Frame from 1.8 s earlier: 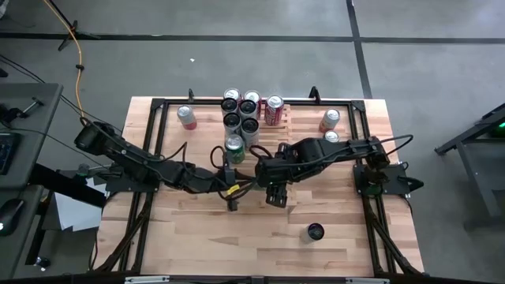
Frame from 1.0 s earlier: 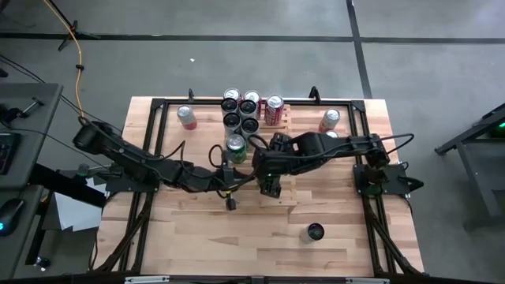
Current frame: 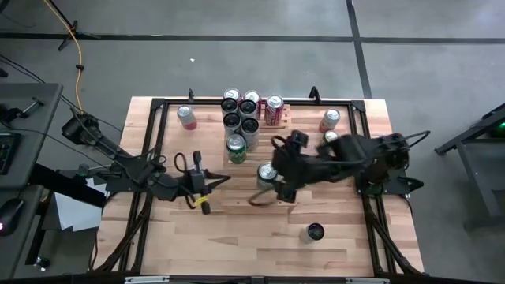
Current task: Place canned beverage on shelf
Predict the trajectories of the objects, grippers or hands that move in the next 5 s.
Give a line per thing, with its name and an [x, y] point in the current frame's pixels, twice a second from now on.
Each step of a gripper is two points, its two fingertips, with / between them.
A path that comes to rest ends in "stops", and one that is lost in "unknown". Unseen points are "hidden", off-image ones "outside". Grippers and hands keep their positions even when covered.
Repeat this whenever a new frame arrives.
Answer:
green soda can: [267, 175] [267, 175] [267, 175] [267, 175] [266, 174] [266, 174] [266, 168] [263, 155] [256, 155] stops
robot's left gripper: [231, 176]/[231, 176] [216, 173]/[216, 173] [214, 174]/[214, 174] [215, 174]/[215, 174] [215, 174]/[215, 174] [215, 174]/[215, 174] [211, 161]/[211, 161] [210, 157]/[210, 157] stops
robot's right gripper: [268, 179]/[274, 153] [283, 190]/[292, 165] [297, 185]/[308, 164] [277, 185]/[287, 165] [269, 183]/[277, 162] [260, 183]/[267, 162] [260, 175]/[266, 159] [256, 161]/[263, 147] [249, 161]/[256, 146] [249, 159]/[257, 144] [248, 162]/[258, 142]

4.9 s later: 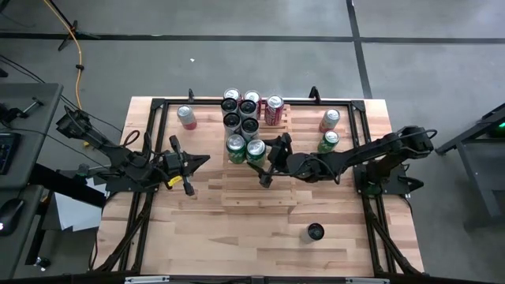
green soda can: [328, 143] [328, 143] [328, 143] [328, 143] [328, 143] [328, 142] [326, 141] [315, 143] [297, 150] [278, 157] [276, 157]
robot's right gripper: [247, 162]/[258, 142] [258, 164]/[268, 143] [287, 163]/[300, 145] [315, 135]/[336, 129] [323, 131]/[343, 131] [321, 135]/[340, 135] [322, 136]/[336, 135] [312, 134]/[326, 127] [281, 159]/[291, 146] [269, 158]/[279, 145] [268, 158]/[279, 145]

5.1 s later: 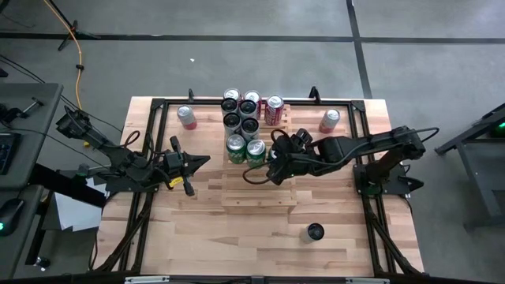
white and pink can: [329, 121] [329, 121] [329, 121] [329, 121] [329, 121] [329, 121] [329, 121] hidden hidden hidden [317, 140]
robot's right gripper: [268, 158]/[279, 145] [264, 158]/[278, 141] [264, 154]/[276, 135] [289, 146]/[304, 129] [320, 127]/[339, 118] [321, 119]/[339, 121] [325, 109]/[341, 114] [324, 112]/[341, 117] [324, 115]/[338, 118] [328, 112]/[343, 110] [314, 127]/[329, 120]

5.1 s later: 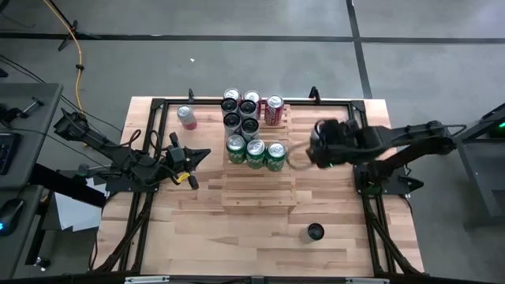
white and pink can: [317, 140] [295, 184] [275, 195] [256, 184] [250, 185] [245, 184] [243, 180] stops
robot's left gripper: [210, 150]/[210, 150] [210, 150]/[210, 150] [210, 150]/[210, 150] [210, 150]/[210, 150] [210, 150]/[210, 150] [210, 149]/[210, 149] [211, 151]/[211, 151] [211, 151]/[211, 151] [211, 151]/[211, 151] [211, 152]/[211, 152] [204, 134]/[205, 135]
robot's right gripper: [312, 136]/[325, 127] [298, 197]/[304, 181] [265, 196]/[272, 179] [250, 190]/[257, 173] [244, 192]/[249, 175] [238, 191]/[243, 173] [237, 185]/[243, 169] [235, 186]/[243, 164] [232, 191]/[238, 166] [247, 178]/[256, 153] [282, 158]/[298, 137]

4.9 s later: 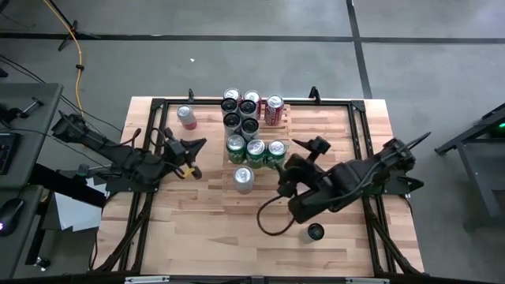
white and pink can: [187, 118] [187, 118] [187, 118] [187, 118] [187, 118] [186, 120] [184, 124] [187, 132] [212, 150] [252, 166] [269, 176]
robot's left gripper: [206, 140]/[206, 140] [196, 111]/[200, 114] [179, 106]/[193, 112] [175, 108]/[191, 111] [178, 110]/[193, 112] [178, 113]/[192, 116] [170, 112]/[183, 118] [185, 120]/[188, 131] [213, 139]/[210, 155] [252, 153]/[251, 174] [273, 163]/[272, 183]
robot's right gripper: [277, 161]/[293, 140] [302, 142]/[322, 126] [306, 146]/[325, 132] [305, 147]/[323, 133] [304, 148]/[323, 133] [304, 148]/[323, 133] [304, 149]/[322, 135] stops

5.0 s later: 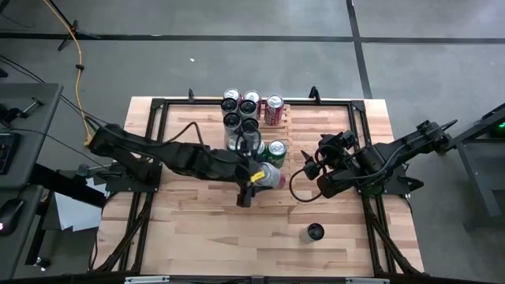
robot's right gripper: [302, 151]/[320, 136] [302, 151]/[320, 136] [302, 151]/[320, 136] [302, 151]/[320, 136] [298, 183]/[308, 160] [286, 194]/[297, 172] [308, 182]/[321, 163] [294, 191]/[298, 170] [273, 195]/[277, 173] [267, 193]/[270, 171] [268, 189]/[270, 173]

